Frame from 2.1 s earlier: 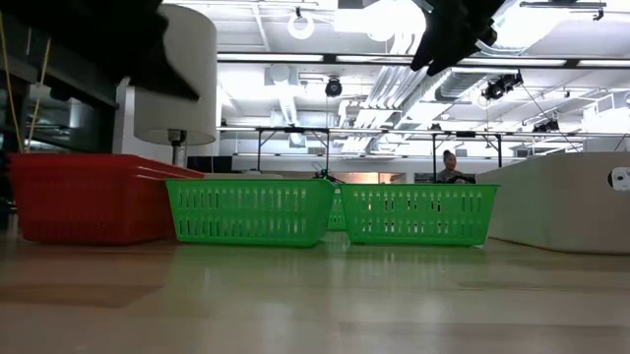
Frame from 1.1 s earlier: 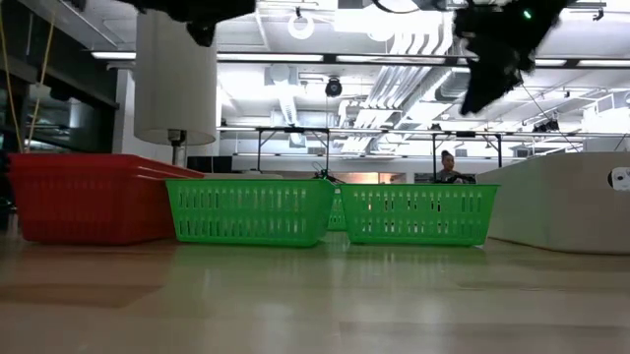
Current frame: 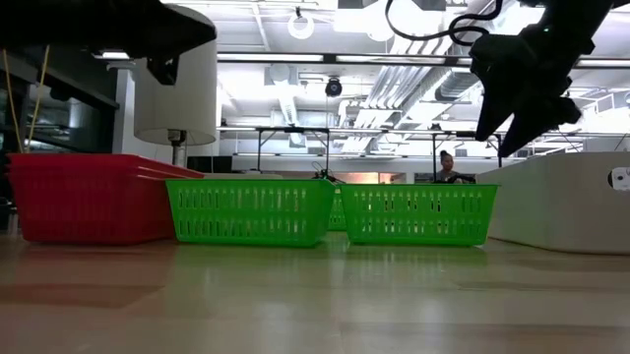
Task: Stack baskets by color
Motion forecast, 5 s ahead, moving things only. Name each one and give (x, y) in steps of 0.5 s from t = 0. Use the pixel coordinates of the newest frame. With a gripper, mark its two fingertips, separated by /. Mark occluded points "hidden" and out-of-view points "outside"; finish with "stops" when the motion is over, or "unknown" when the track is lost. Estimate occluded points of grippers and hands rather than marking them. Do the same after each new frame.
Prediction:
white plastic bin: hidden hidden hidden hidden hidden hidden hidden hidden hidden (522, 37) (546, 70)
robot's right gripper: (478, 140)/(499, 155) (478, 154)/(502, 166) (478, 151)/(503, 165) (490, 81)/(506, 111) outside outside outside outside outside outside (510, 71)/(510, 71)

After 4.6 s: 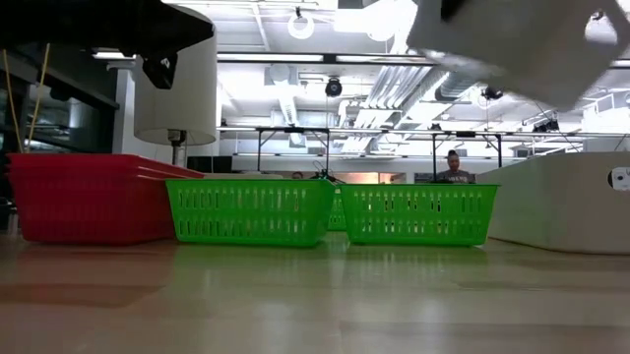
white plastic bin: (569, 203) (569, 203) (569, 203) (572, 204) (581, 203) (590, 202) stops
white plastic bin: (522, 37) (552, 78) (573, 116) (571, 126) (586, 145) (595, 171) (594, 190) (592, 195) stops
robot's left gripper: (212, 29)/(212, 29) (215, 31)/(215, 31) (215, 31)/(215, 31) (215, 31)/(215, 31) (215, 31)/(215, 31) (215, 31)/(215, 31) (215, 31)/(215, 31) (215, 31)/(215, 31) (215, 30)/(215, 30) (216, 27)/(216, 27) (223, 21)/(223, 21)
robot's right gripper: (450, 21)/(450, 21) (516, 74)/(516, 74) (506, 105)/(506, 105) (507, 120)/(507, 120) (531, 125)/(531, 125) (575, 161)/(575, 161) (565, 161)/(570, 161) (562, 159)/(588, 157) (469, 81)/(486, 97) (422, 121)/(434, 121) (366, 55)/(367, 74)

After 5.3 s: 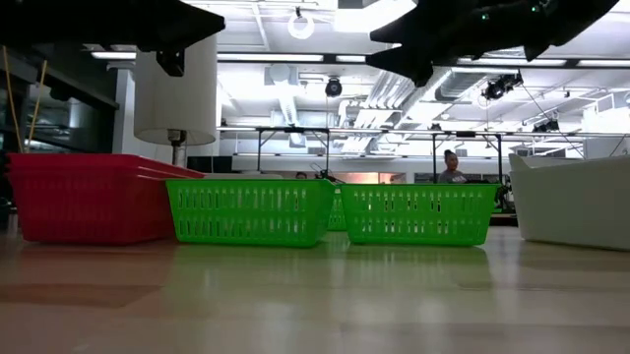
white plastic bin: (248, 201) (248, 201) (248, 201) (248, 201) (248, 201) (252, 169) (256, 130) (288, 100) (308, 92) (321, 93) (363, 60)
robot's left gripper: (223, 22)/(223, 22) (236, 42)/(237, 32) (213, 150)/(230, 148) (196, 172)/(217, 171) (200, 190)/(217, 190) (218, 165)/(218, 165) (222, 106)/(222, 106) (251, 79)/(251, 79) (269, 64)/(269, 64) (275, 47)/(275, 47) (259, 18)/(265, 13)
robot's right gripper: (370, 38)/(366, 60) (369, 39)/(368, 62) (370, 42)/(369, 66) (372, 51)/(371, 75) (372, 52)/(372, 77) (372, 52)/(372, 76) (369, 50)/(372, 76) (349, 68)/(363, 86) (362, 77)/(377, 87) (365, 88)/(370, 91) (388, 77)/(388, 77)

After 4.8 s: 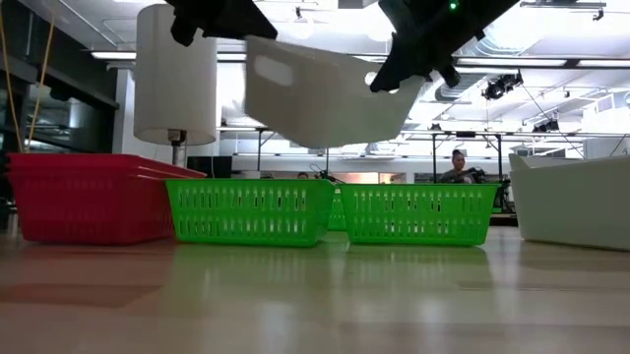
white plastic bin: (332, 94) (411, 8) (543, 15) (590, 77) (597, 81) (603, 86) (603, 93) (600, 101) (598, 109) (593, 121) (588, 141)
robot's left gripper: (271, 38)/(274, 36) outside outside outside outside stops
robot's right gripper: (372, 89)/(373, 89) (428, 18)/(428, 18) (516, 18)/(516, 18) (549, 69)/(549, 69) (544, 65)/(544, 65) (554, 84)/(554, 84) (599, 102)/(599, 102) (581, 117)/(581, 117) (557, 111)/(557, 111) (543, 109)/(541, 111) (561, 98)/(546, 110)

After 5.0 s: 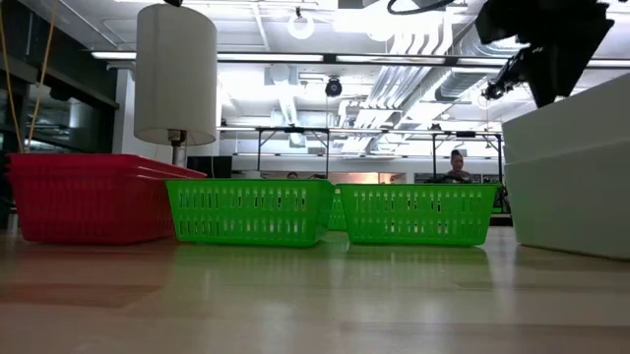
green slotted basket: (250, 211) (250, 211) (250, 211) (250, 211) (250, 211) (250, 211) (250, 211) (249, 183) (245, 112) (333, 123) (420, 134)
robot's left gripper: outside outside outside outside outside (286, 80)/(277, 66) (278, 178)/(273, 178) (267, 205)/(262, 206) (256, 100)/(256, 100) (343, 94)/(343, 94) (422, 121)/(422, 121)
robot's right gripper: (561, 98)/(546, 110) (485, 34)/(474, 49) outside outside/(392, 4) outside/(392, 7) outside/(392, 10) outside/(392, 15) (401, 2)/(392, 17) outside/(394, 4) outside outside

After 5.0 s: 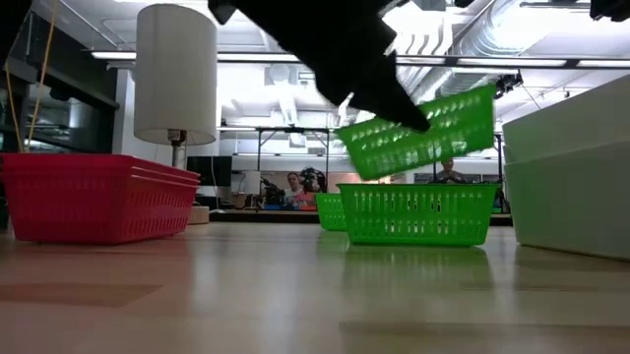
green slotted basket: (420, 134) (393, 154) (370, 183) (368, 206) stops
green slotted basket: (417, 213) (390, 213) (368, 213) stops
green slotted basket: (364, 211) hidden hidden hidden hidden hidden hidden hidden hidden (350, 89) (394, 116)
robot's left gripper: (422, 121)/(422, 121) (381, 159)/(381, 159) (375, 154)/(375, 157) (363, 53)/(364, 49) (342, 159)/(345, 160) (324, 183)/(325, 187) (322, 208)/(320, 217) (322, 189)/(321, 190) (307, 121)/(307, 121) (277, 82)/(277, 82) (307, 113)/(307, 113)

